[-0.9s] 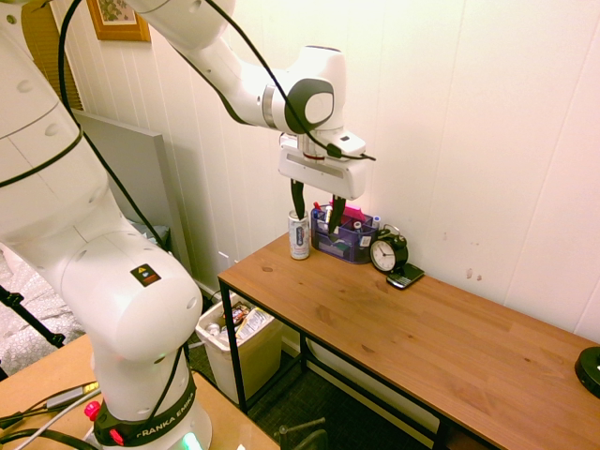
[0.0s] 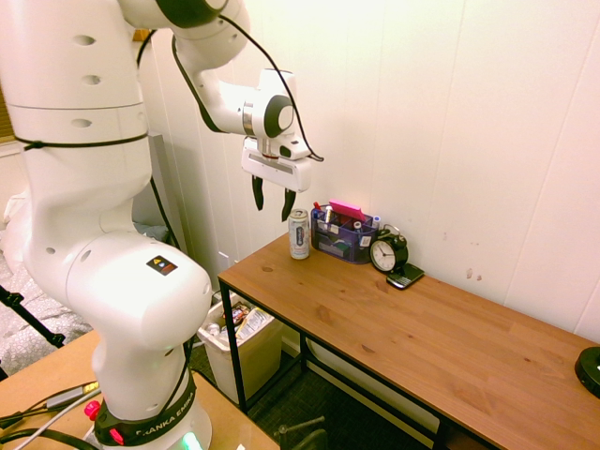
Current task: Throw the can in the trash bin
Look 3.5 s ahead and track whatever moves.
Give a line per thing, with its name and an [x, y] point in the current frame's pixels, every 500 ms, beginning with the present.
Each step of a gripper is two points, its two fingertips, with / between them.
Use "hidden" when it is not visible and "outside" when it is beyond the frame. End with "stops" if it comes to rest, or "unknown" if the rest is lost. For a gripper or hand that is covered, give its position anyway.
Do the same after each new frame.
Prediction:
silver drink can: [299, 234] [299, 234] [299, 231] [299, 231] [298, 227] [257, 219] [228, 216] [231, 217]
gripper: [285, 218]/[263, 207] [296, 226]/[277, 217] [307, 228]/[290, 220] [308, 228]/[292, 220] [302, 225]/[293, 221] [268, 218]/[260, 214] [225, 215]/[217, 212] [231, 216]/[221, 212]

